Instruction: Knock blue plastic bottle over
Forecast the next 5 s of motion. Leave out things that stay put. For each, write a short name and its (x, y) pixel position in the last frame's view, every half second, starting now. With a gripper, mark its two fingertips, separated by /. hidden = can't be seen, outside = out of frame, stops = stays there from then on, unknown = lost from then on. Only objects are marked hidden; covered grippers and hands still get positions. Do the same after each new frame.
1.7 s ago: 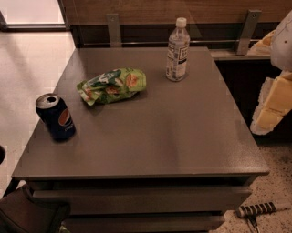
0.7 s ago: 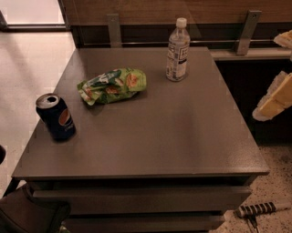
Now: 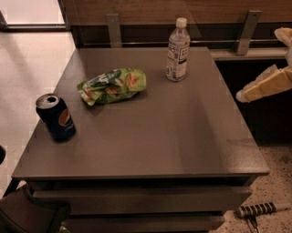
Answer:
robot gripper with tan fingers: (239, 97)/(276, 32) (231, 68)/(281, 8) (226, 59)/(278, 0) (218, 57)/(266, 2) (204, 48)/(245, 7) (189, 50)/(226, 18) (177, 57)/(210, 31) (169, 61)/(198, 39) (170, 57)/(188, 41) (170, 54)/(180, 43) (169, 54)/(178, 43)

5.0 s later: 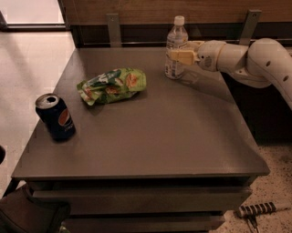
clear plastic bottle with white cap: (176, 51) (178, 47) (183, 40) (188, 38) (193, 41) (195, 47) (194, 54) (190, 62) (184, 68) (179, 72) (174, 76)
robot gripper with tan fingers: (169, 54)/(178, 43) (170, 51)/(179, 40) (174, 44)/(183, 33) (178, 42)/(186, 31) (182, 46)/(190, 34) (184, 52)/(191, 40) (182, 59)/(190, 47) (179, 67)/(186, 55) (174, 72)/(181, 60) (170, 76)/(177, 64) (165, 80)/(173, 68)

